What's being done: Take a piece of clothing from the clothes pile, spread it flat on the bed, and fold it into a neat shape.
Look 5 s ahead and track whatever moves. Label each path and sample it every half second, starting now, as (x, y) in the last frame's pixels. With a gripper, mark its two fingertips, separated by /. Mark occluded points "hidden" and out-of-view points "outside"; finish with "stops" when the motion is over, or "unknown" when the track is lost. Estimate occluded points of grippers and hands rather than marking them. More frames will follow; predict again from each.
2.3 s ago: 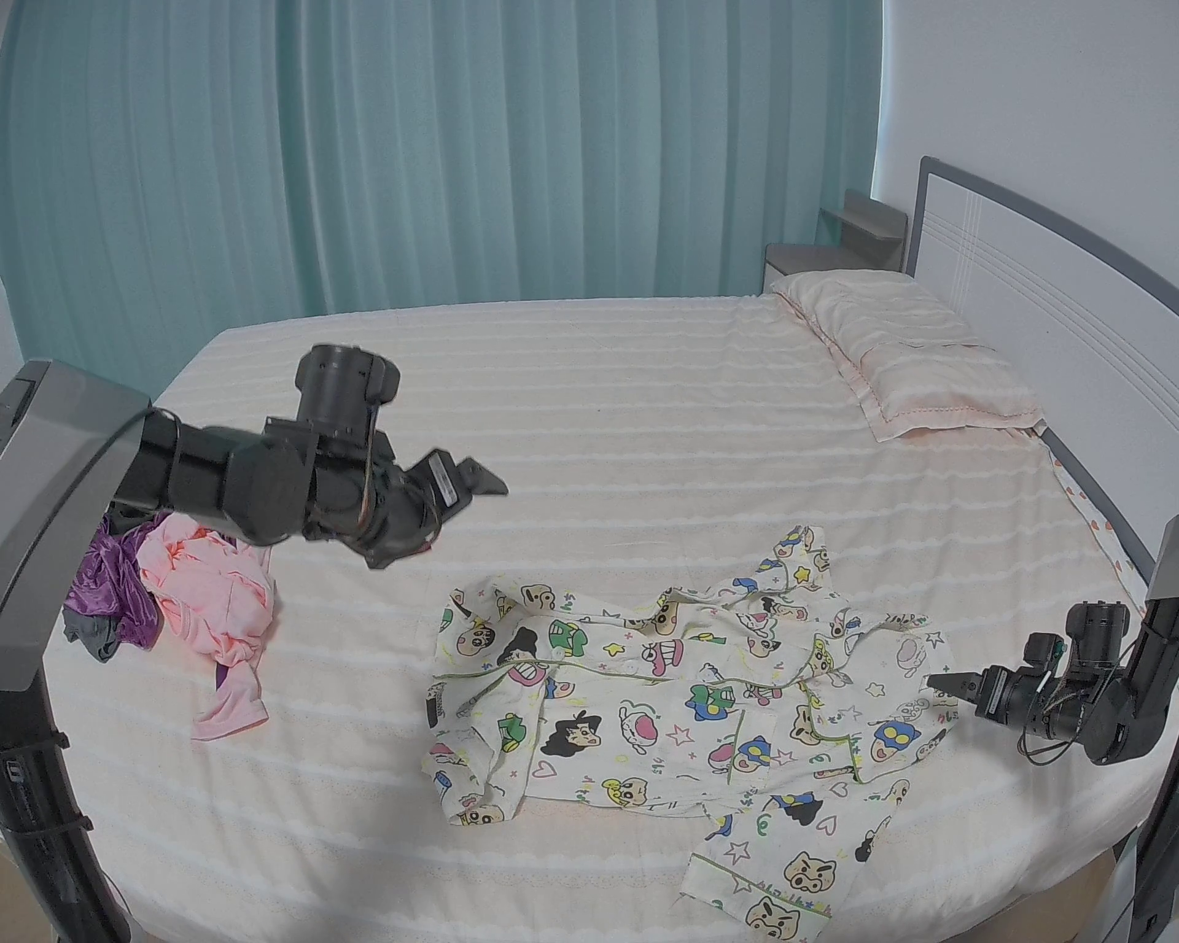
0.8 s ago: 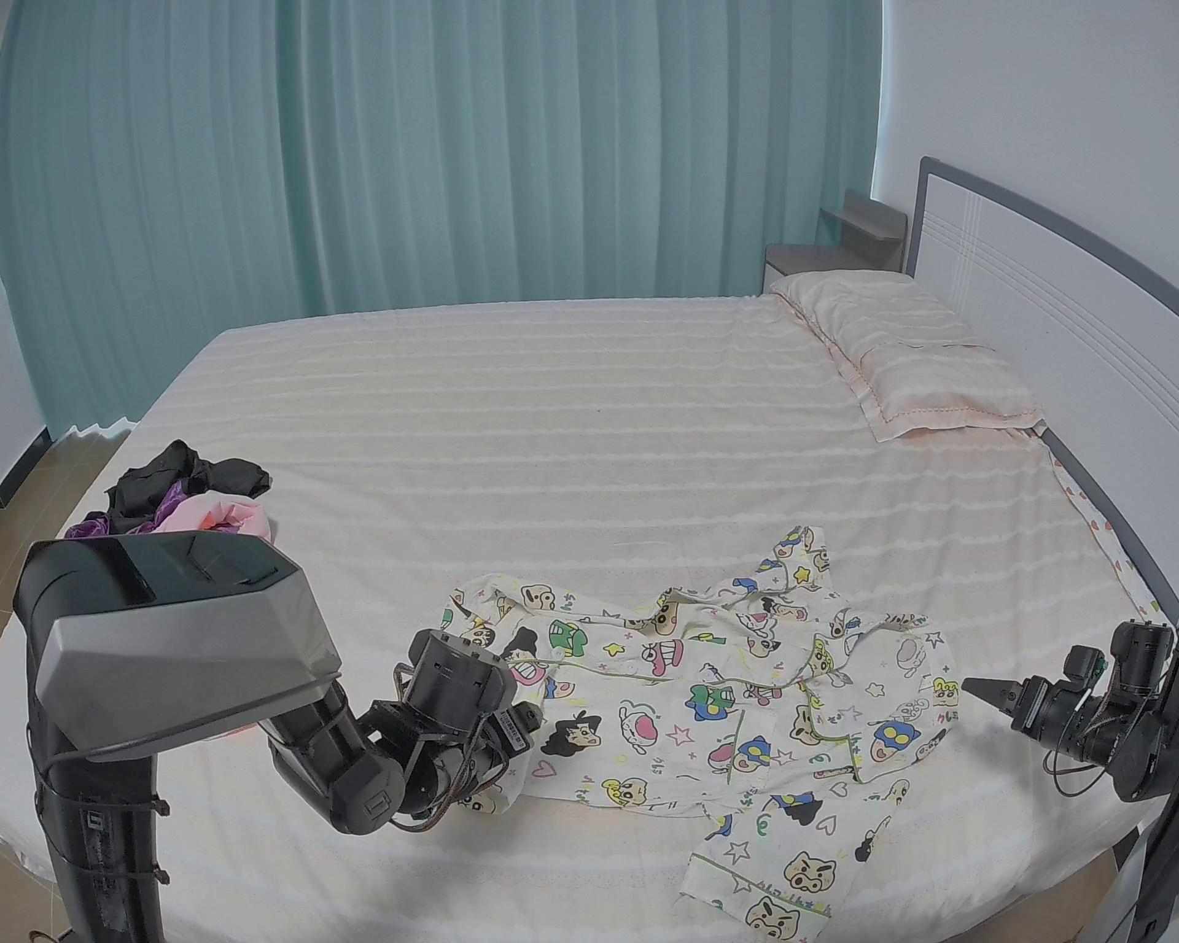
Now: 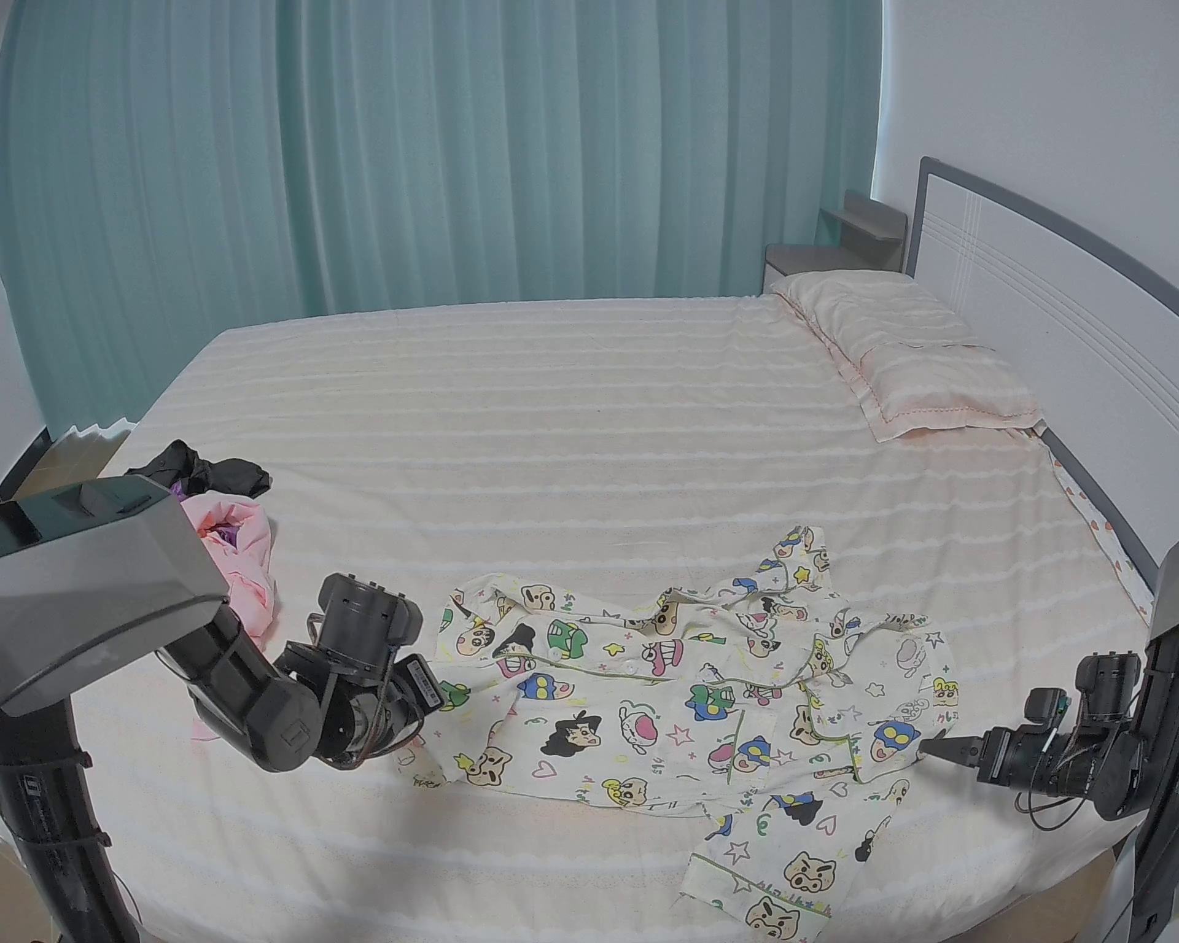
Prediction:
white cartoon-print pajama shirt: (700, 709) (689, 707) (678, 709) (678, 709) (678, 709) (678, 709) (678, 709) (691, 697) (707, 683) stops
robot's left gripper: (404, 695)/(407, 694) (371, 646)/(373, 645) (369, 658)/(371, 656) (373, 673)/(376, 672) (374, 704)/(377, 703) (344, 717)/(413, 676) (320, 703)/(375, 641) (315, 727)/(368, 665) (331, 745)/(387, 686) (372, 764)/(434, 706) (389, 768)/(447, 704)
robot's right gripper: (918, 749)/(959, 760) (863, 814)/(909, 817) (821, 828)/(874, 827) (838, 855)/(841, 855) (912, 845)/(915, 844) (907, 754)/(962, 762) (901, 679)/(950, 698) (936, 637)/(938, 639) (950, 558)/(960, 568) (939, 624)/(978, 665) (873, 747)/(923, 773)

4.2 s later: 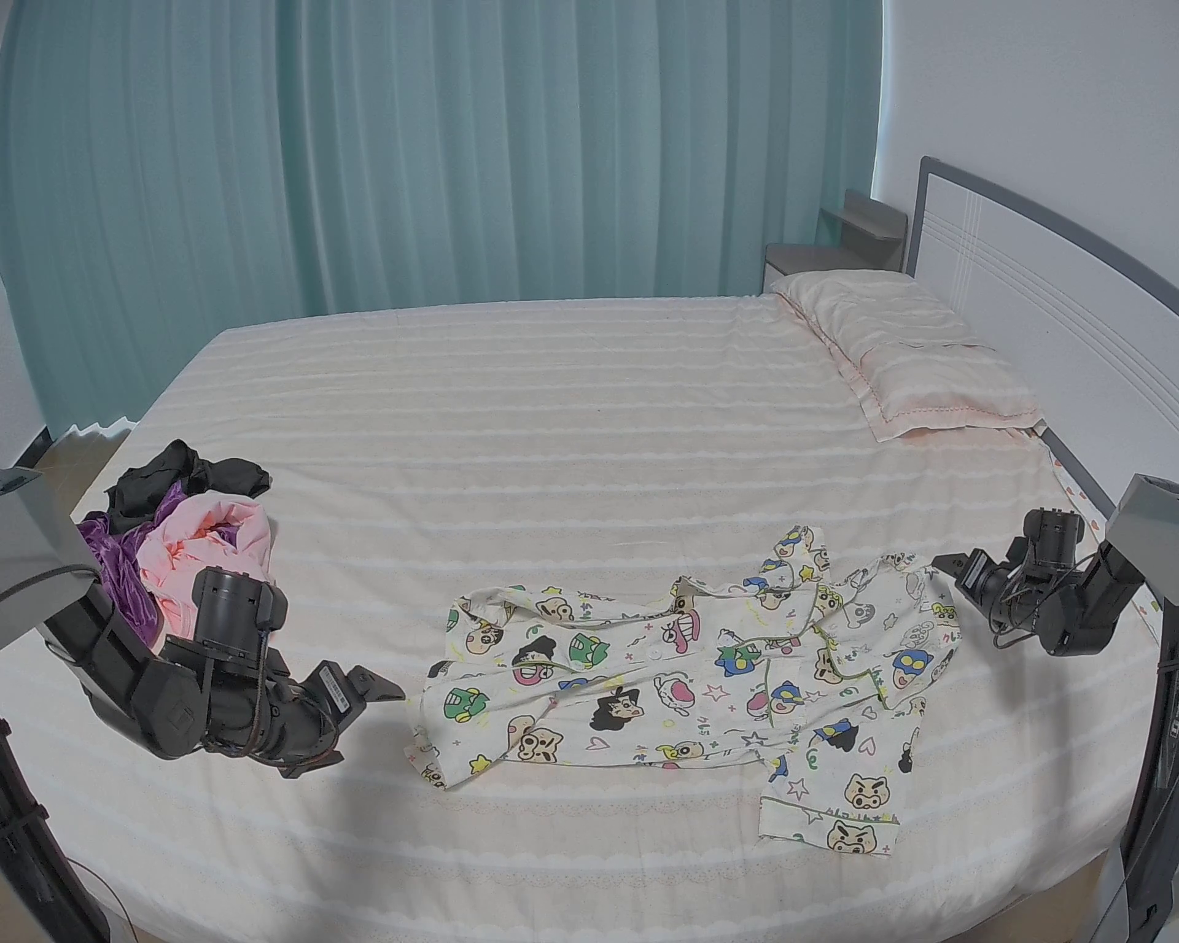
robot's left gripper: (347, 755)/(407, 698) (383, 763)/(443, 702) (388, 769)/(445, 702) (386, 767)/(442, 700) (394, 772)/(453, 707) (418, 787)/(489, 732) (438, 797)/(514, 746) (460, 775)/(537, 728) (452, 780)/(530, 739) (455, 769)/(531, 727) (480, 742)/(490, 736)
robot's right gripper: (936, 569)/(972, 605) (921, 682)/(963, 721) (858, 769)/(911, 788) (824, 809)/(884, 823) (862, 825)/(865, 826) (902, 776)/(905, 777) (968, 694)/(971, 695) (997, 665)/(998, 667) (1010, 648)/(1011, 650) stops

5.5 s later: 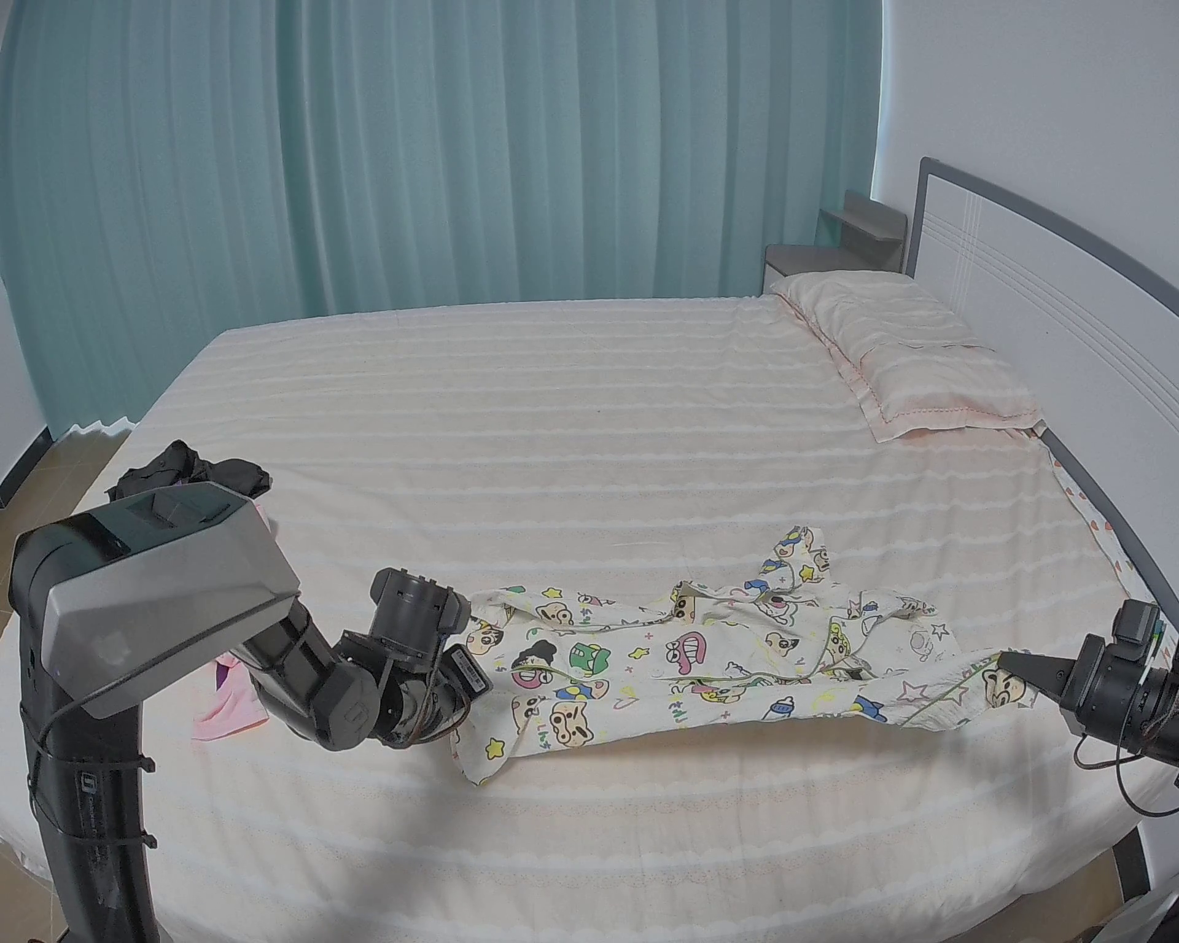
white cartoon-print pajama shirt: (718, 663) (715, 665) (704, 652) (692, 675) (681, 697) (674, 711) (674, 711) (674, 711) (674, 713) (674, 728) (673, 753)
robot's left gripper: (456, 690)/(459, 688) (433, 698)/(436, 696) (403, 672)/(406, 670) (367, 738)/(371, 738) (333, 757)/(385, 752) (350, 789)/(442, 778) (424, 871)/(527, 855) (426, 873)/(526, 856) (448, 870)/(491, 863) (425, 880)/(430, 879) (381, 911)/(386, 912)
robot's right gripper: (1002, 658)/(1004, 660) (1002, 656)/(1004, 658) (1005, 660)/(1006, 662) (1007, 658)/(1009, 660) (1006, 667)/(1007, 669) (1006, 669)/(1007, 671) (1005, 672)/(1006, 674) (1003, 673)/(1004, 675) (1002, 678)/(1003, 680) (991, 738)/(993, 739) (977, 848)/(980, 848)

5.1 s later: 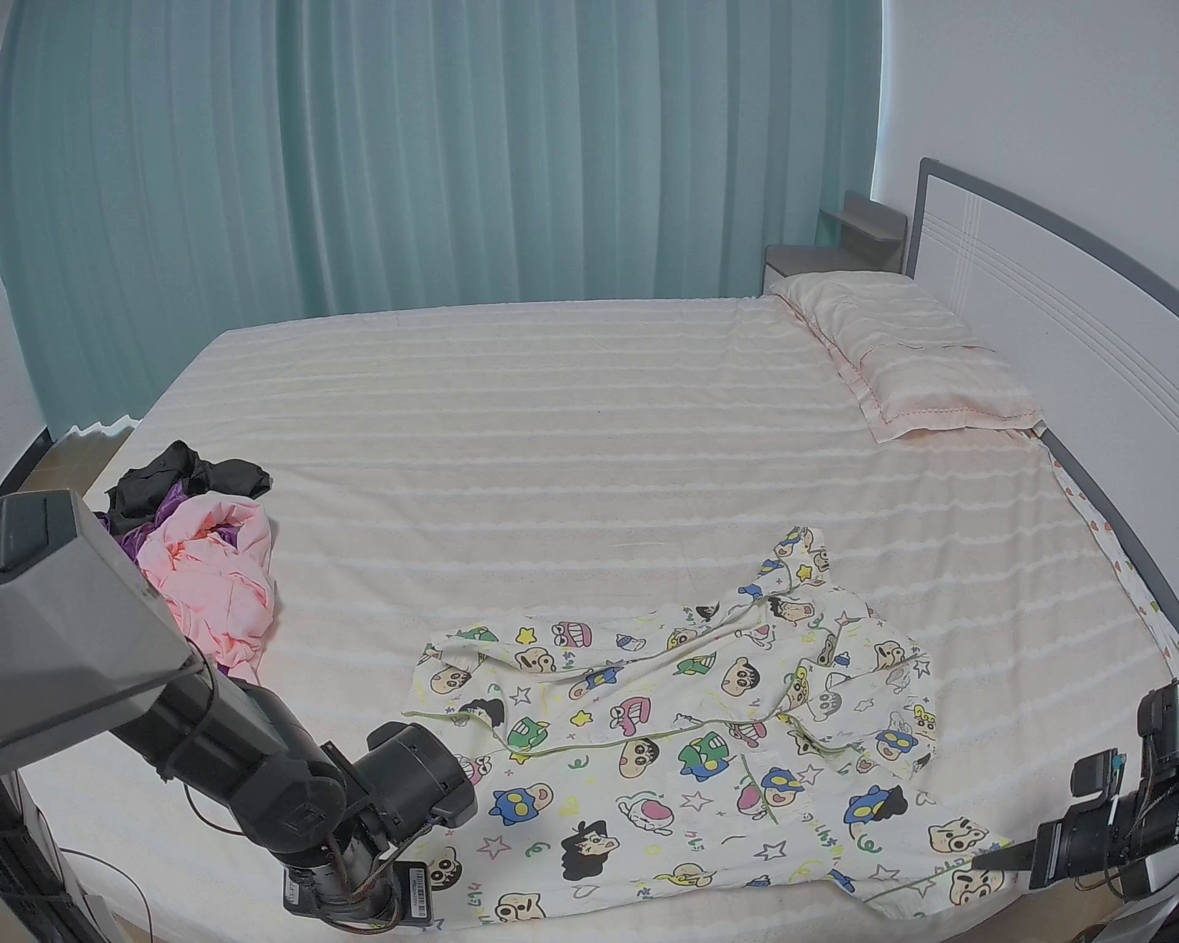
robot's left gripper: (376, 916)/(381, 917) (337, 925)/(401, 933) (321, 840)/(428, 828) (425, 705)/(508, 654) (448, 671)/(513, 613) (477, 620)/(480, 617) (448, 587)/(450, 584) (410, 707)/(417, 702) (402, 754)/(448, 723) (378, 789)/(435, 761) (363, 720)/(432, 680)
robot's right gripper: (975, 867)/(978, 866) (950, 922)/(992, 903) (967, 832)/(1015, 824) (978, 764)/(1021, 767) (976, 760)/(1018, 764) (975, 762)/(1017, 766) (974, 760)/(1016, 764) (974, 761)/(1016, 765) (972, 768)/(1014, 772) stops

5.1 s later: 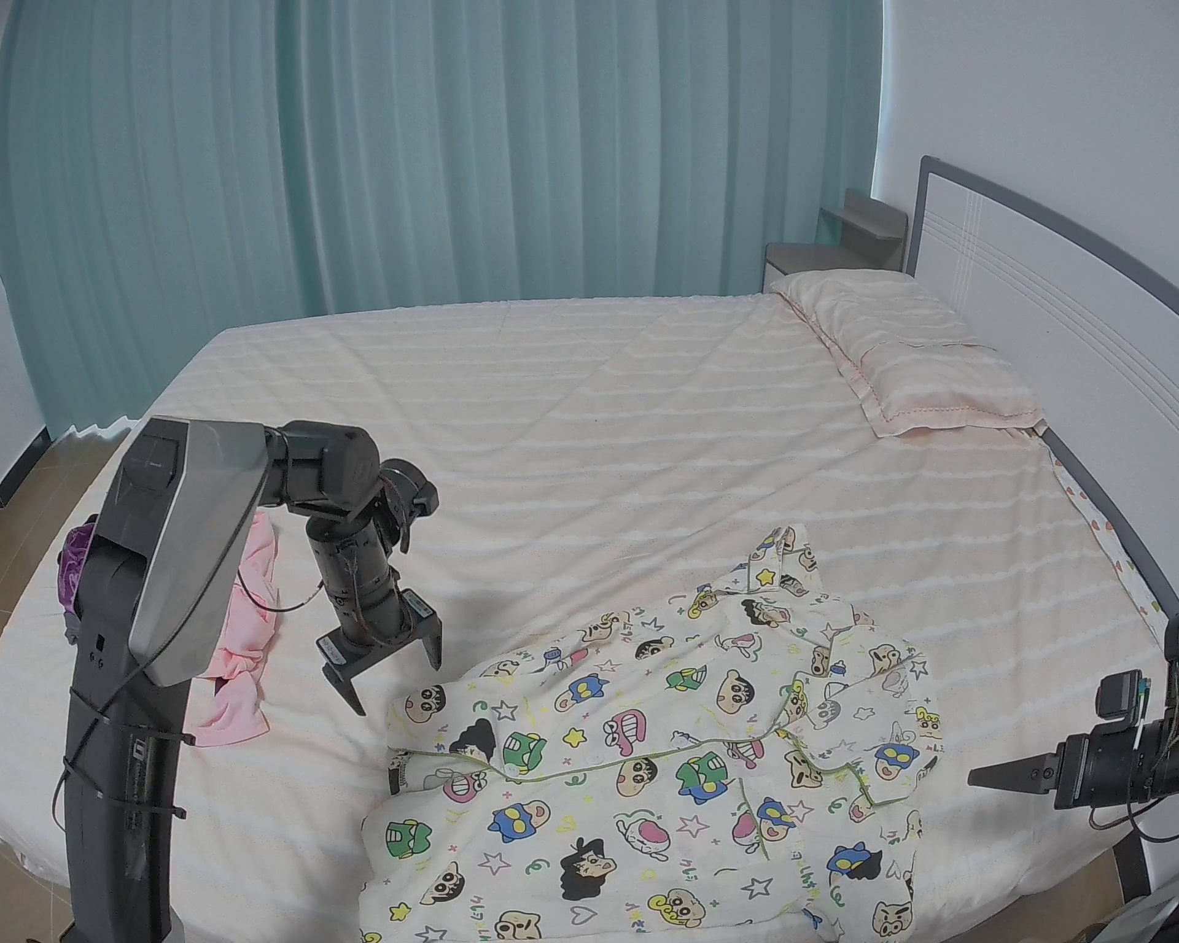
robot's left gripper: (361, 709)/(431, 666) (319, 740)/(421, 693) (281, 716)/(425, 658) (77, 566)/(159, 423) (122, 622)/(182, 512) (254, 709)/(312, 628) (281, 766)/(329, 688) (284, 777)/(329, 696) (278, 782)/(305, 695) stops
robot's right gripper: (972, 776)/(1014, 777) (974, 773)/(1015, 775) (974, 773)/(1016, 775) (975, 774)/(1017, 776) (975, 767)/(1017, 769) (976, 669)/(1013, 694) (883, 522)/(920, 583) (788, 496)/(831, 552) (760, 520)/(805, 572) (750, 535)/(794, 584) (717, 549)/(764, 595)

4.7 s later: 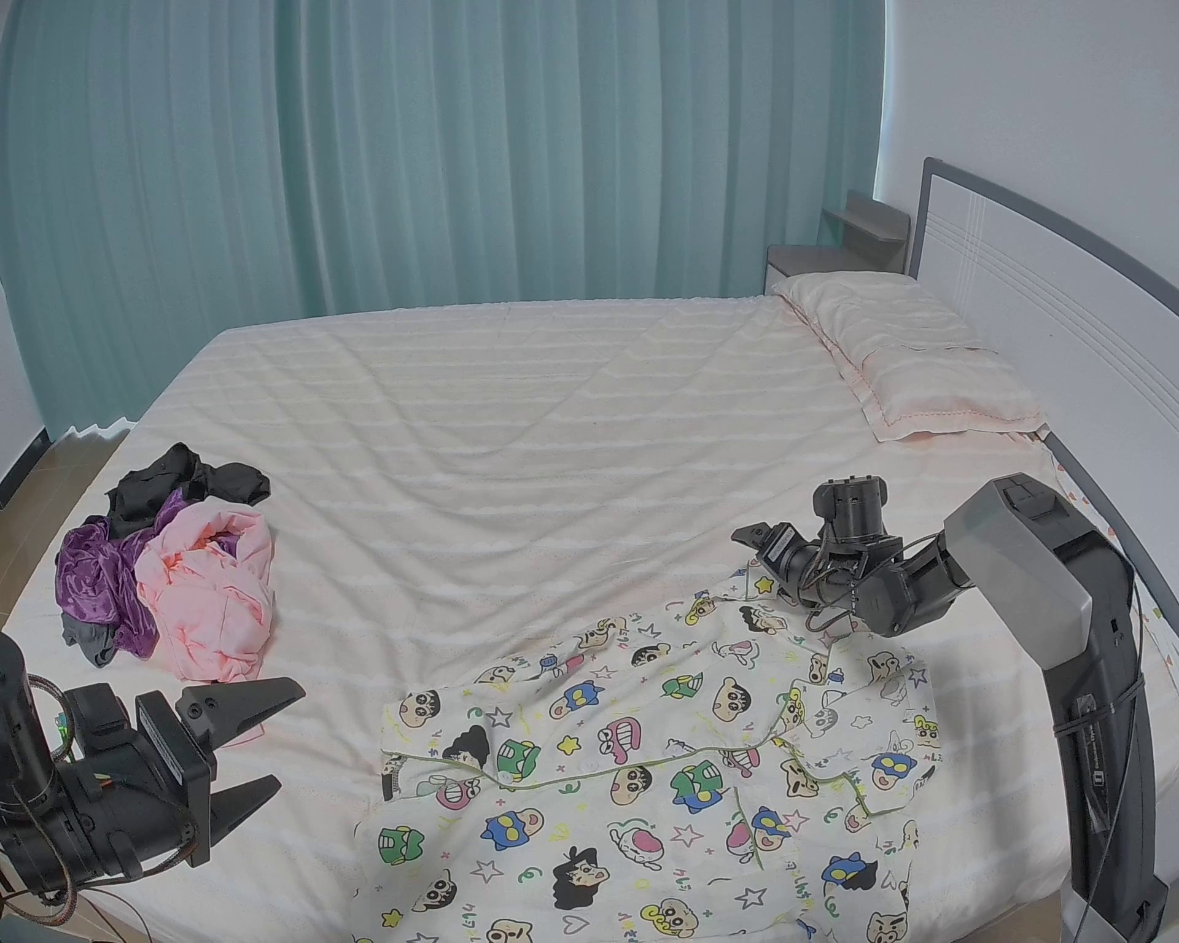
robot's left gripper: (276, 784)/(298, 696) (276, 789)/(299, 702) (275, 790)/(298, 704) (275, 792)/(298, 706) (276, 793)/(299, 708) (279, 795)/(302, 710) (277, 794)/(301, 708) (278, 794)/(301, 708) (303, 715)/(339, 618) (352, 656)/(410, 589) (381, 648)/(440, 602)
robot's right gripper: (734, 540)/(779, 588) (708, 517)/(752, 566) (741, 448)/(774, 503) (785, 511)/(831, 548) (778, 530)/(824, 564) (780, 558)/(786, 562) (811, 511)/(813, 513) (805, 504)/(847, 536) (831, 506)/(879, 542) (877, 556)/(924, 593) (918, 569)/(957, 616)

